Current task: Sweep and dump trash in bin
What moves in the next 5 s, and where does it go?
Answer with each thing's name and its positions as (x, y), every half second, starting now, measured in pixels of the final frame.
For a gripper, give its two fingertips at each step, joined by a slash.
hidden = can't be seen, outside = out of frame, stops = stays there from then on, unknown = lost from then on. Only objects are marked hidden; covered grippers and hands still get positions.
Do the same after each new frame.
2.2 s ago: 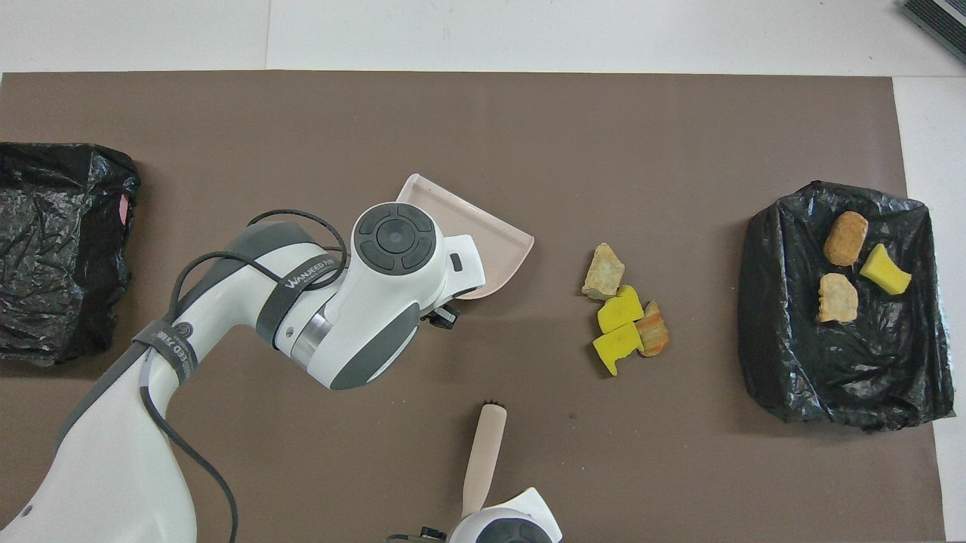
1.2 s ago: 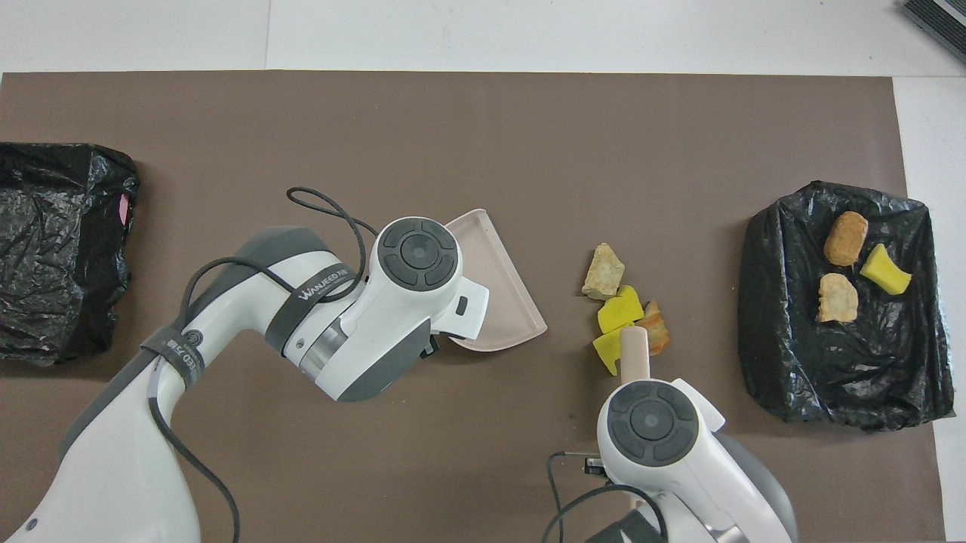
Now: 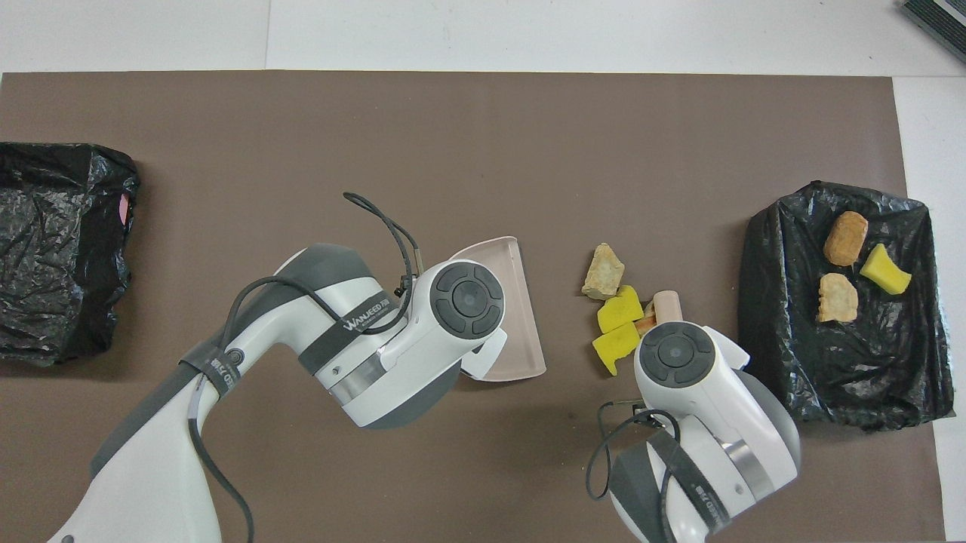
pale pink dustpan: (477, 315) (474, 327) (474, 327) (472, 327) (466, 322) (459, 317) (459, 317) (459, 317) (457, 317) (449, 317) (417, 309)
pale pink hand brush: (678, 386) (633, 393) (573, 399) (533, 396) (594, 361) (655, 326) (646, 301) (570, 323) (528, 336) (536, 334) (538, 343)
beige bread chunk: (604, 271) (594, 267) (592, 264) (592, 264) (592, 264) (592, 264) (588, 265) (522, 282) (478, 271) (476, 274) (452, 267)
yellow sponge piece: (620, 309) (587, 306) (554, 280) (537, 281) (537, 281) (537, 281) (535, 281) (494, 296) hidden hidden (420, 278)
yellow and green sponge piece: (614, 347) (578, 361) (527, 371) (481, 374) (475, 370) (469, 367) (469, 367) (459, 367) hidden hidden (414, 352)
orange-brown pastry piece: (649, 329) (606, 341) (548, 339) (502, 344) (494, 339) (486, 333) (485, 334) (475, 336) hidden hidden (427, 335)
robot's left gripper: (411, 336)/(407, 316) (403, 348)/(399, 328) (400, 348)/(397, 329) (399, 348)/(396, 328) (391, 344)/(386, 325) (389, 345)/(384, 326) (390, 345)/(384, 326) (390, 345)/(384, 327) (389, 346)/(383, 327) (385, 344)/(381, 325) (350, 323)/(349, 303)
robot's right gripper: (693, 421)/(676, 421) (651, 431)/(635, 432) (581, 441)/(565, 441) (534, 443)/(518, 441) (580, 423)/(564, 423) (676, 367)/(658, 370) (673, 329)/(657, 334) (592, 354)/(577, 359) (546, 372)/(531, 376) (547, 372)/(531, 374) (566, 381)/(548, 382)

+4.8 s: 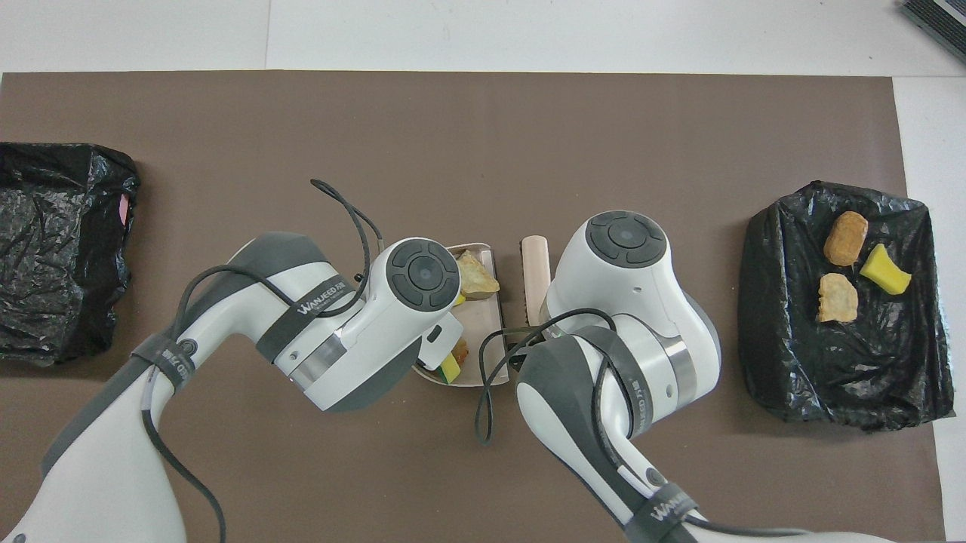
pale pink dustpan: (444, 317) (386, 299) (293, 282) (156, 261) (24, 241) (0, 237) (0, 244) (0, 249) hidden hidden (61, 205)
pale pink hand brush: (540, 333) (535, 355) (519, 386) (498, 420) (497, 429) stops
beige bread chunk: (475, 276) (423, 256) (335, 235) (199, 209) (54, 185) (0, 190) hidden hidden (40, 258) (41, 261) hidden
yellow sponge piece: (447, 288) (389, 267) (296, 247) (159, 225) (21, 208) hidden hidden hidden (6, 210) (2, 216) hidden
yellow and green sponge piece: (442, 362) (380, 341) (282, 323) (143, 308) (11, 294) hidden hidden hidden (33, 293) stops
orange-brown pastry piece: (453, 344) (395, 324) (303, 306) (171, 288) (42, 273) hidden hidden (40, 205) (65, 199) (65, 199) hidden
robot's left gripper: (369, 334)/(367, 315) (321, 309)/(320, 288) (192, 291)/(194, 268) (48, 273)/(48, 248) outside outside outside outside outside outside outside
robot's right gripper: (554, 374)/(537, 375) (569, 401)/(551, 400) (535, 428)/(517, 427) (512, 466)/(495, 466) (503, 474)/(486, 473) (511, 483)/(494, 483) (512, 481)/(495, 482) (511, 478)/(494, 478) (517, 475)/(485, 475) (521, 464)/(462, 465) (542, 448)/(478, 445)

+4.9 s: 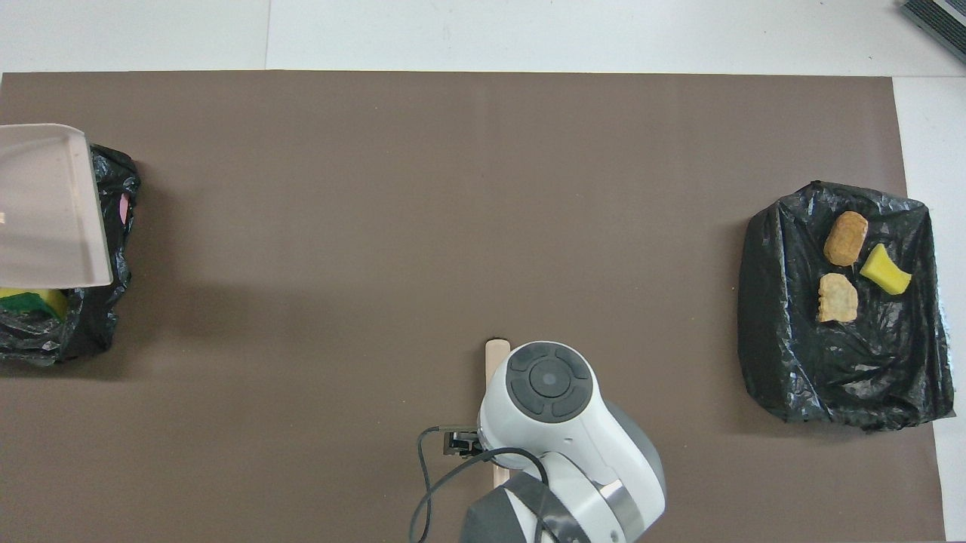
pale pink dustpan: (21, 211) (156, 191) (275, 190) (362, 190) (422, 184) (460, 193) (492, 205) stops
robot's left gripper: outside (62, 232)/(51, 212) (216, 249)/(200, 235) (326, 259)/(306, 251) (408, 249)/(387, 246) (473, 261)/(453, 260) (495, 265)/(476, 264) (499, 264)/(476, 263) (512, 253)/(457, 250) (442, 230)/(378, 222) (317, 227)/(242, 222)
robot's right gripper: (529, 453)/(468, 452) (575, 429)/(507, 425) (652, 366)/(579, 360) (753, 307)/(675, 307) (836, 281)/(752, 275) (898, 273)/(809, 271) (910, 276)/(821, 272) (913, 277)/(824, 273) (937, 276)/(848, 269) (956, 275)/(867, 270) (943, 275)/(857, 271)

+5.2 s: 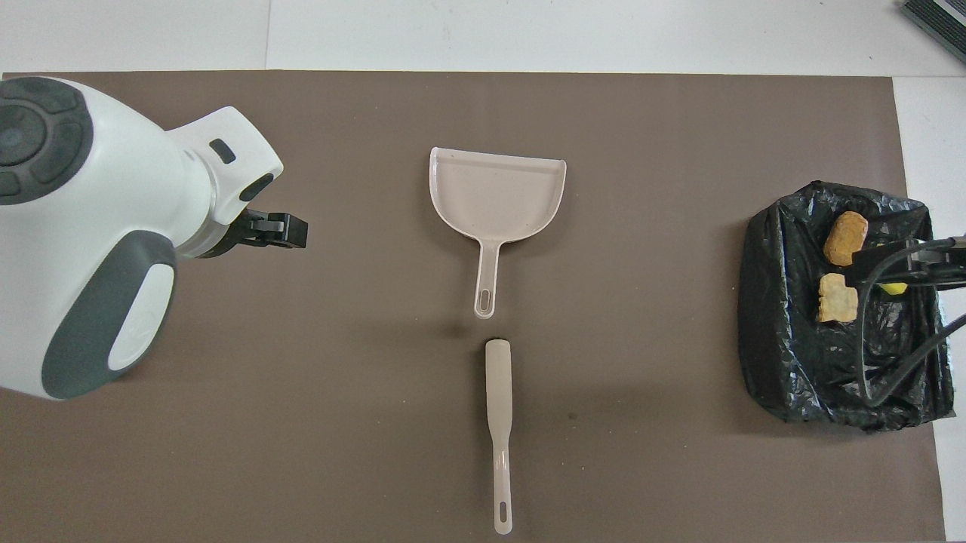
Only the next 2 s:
robot's left gripper: (286, 237)/(208, 230) (169, 251)/(85, 239) (84, 261)/outside (85, 254)/outside (93, 255)/outside

